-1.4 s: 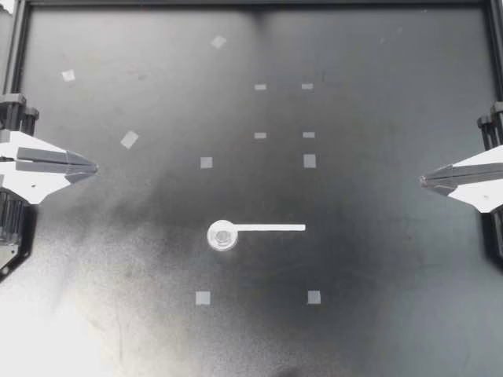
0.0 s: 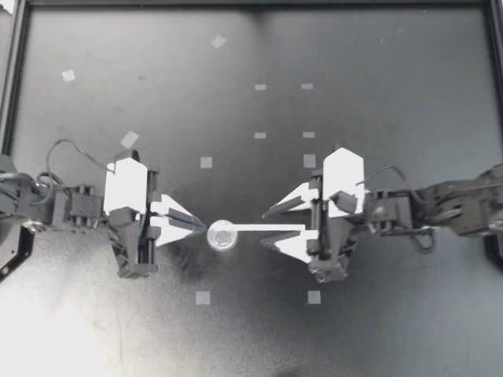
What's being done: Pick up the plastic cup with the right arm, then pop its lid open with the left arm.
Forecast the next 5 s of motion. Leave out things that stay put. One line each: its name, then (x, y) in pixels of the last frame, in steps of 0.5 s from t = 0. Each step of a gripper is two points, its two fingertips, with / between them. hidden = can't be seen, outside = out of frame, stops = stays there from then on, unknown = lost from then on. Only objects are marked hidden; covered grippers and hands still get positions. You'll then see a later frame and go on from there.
clear plastic cup: (222, 236) (222, 236) (222, 236) (222, 236) (223, 241) (221, 241) (226, 236) (251, 224) (276, 212) (268, 216) (262, 220)
clear plastic lid: (222, 235) (222, 235) (222, 235) (222, 235) (213, 239) (212, 238) (218, 235) (246, 222) (273, 209) (267, 212) (258, 214)
robot's left gripper: (197, 225)/(197, 226) (205, 230)/(205, 231) (205, 231)/(205, 232) (204, 232)/(204, 233) (204, 234)/(204, 235) (204, 234)/(204, 235) (204, 234)/(204, 235) (200, 202)/(204, 239) (231, 216)/(223, 212) (242, 217)/(233, 218) (235, 210)/(223, 217)
robot's right gripper: (268, 246)/(271, 208) (252, 254)/(257, 216) (234, 258)/(241, 217) (226, 260)/(234, 218) (226, 261)/(234, 220) (226, 257)/(232, 224) (226, 250)/(229, 231) (258, 237)/(259, 216) (282, 224)/(281, 200) (266, 229)/(265, 204) (259, 234)/(258, 215)

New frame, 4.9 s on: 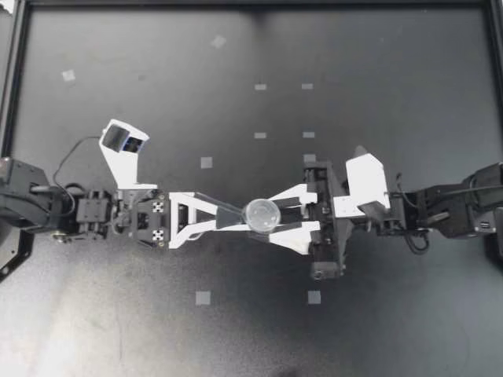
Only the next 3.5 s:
clear plastic cup: (262, 218) (265, 229) (276, 226) (288, 219) stops
clear plastic lid: (262, 214) (242, 211) (234, 210) (228, 210) stops
robot's left gripper: (238, 213)/(226, 217) (222, 193)/(205, 209) (211, 186)/(207, 241) (214, 187)/(210, 242) stops
robot's right gripper: (260, 232)/(259, 213) (266, 245)/(266, 229) (286, 231)/(284, 212) stops

